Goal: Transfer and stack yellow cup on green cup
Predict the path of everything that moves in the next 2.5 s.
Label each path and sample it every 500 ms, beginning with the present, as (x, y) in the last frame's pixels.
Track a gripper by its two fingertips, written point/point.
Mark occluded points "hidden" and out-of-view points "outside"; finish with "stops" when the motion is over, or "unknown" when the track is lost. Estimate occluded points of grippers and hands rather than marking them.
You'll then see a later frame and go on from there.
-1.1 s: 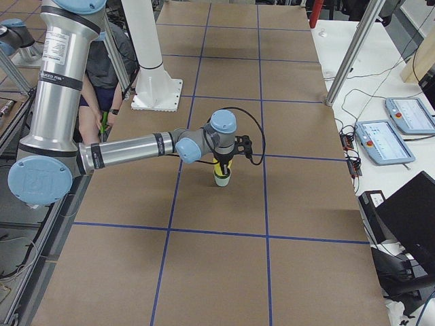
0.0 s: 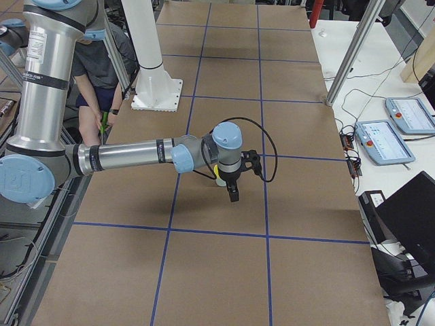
robot's right gripper: (228, 178)/(233, 198) (221, 203)/(226, 226) (219, 208)/(223, 232) stops

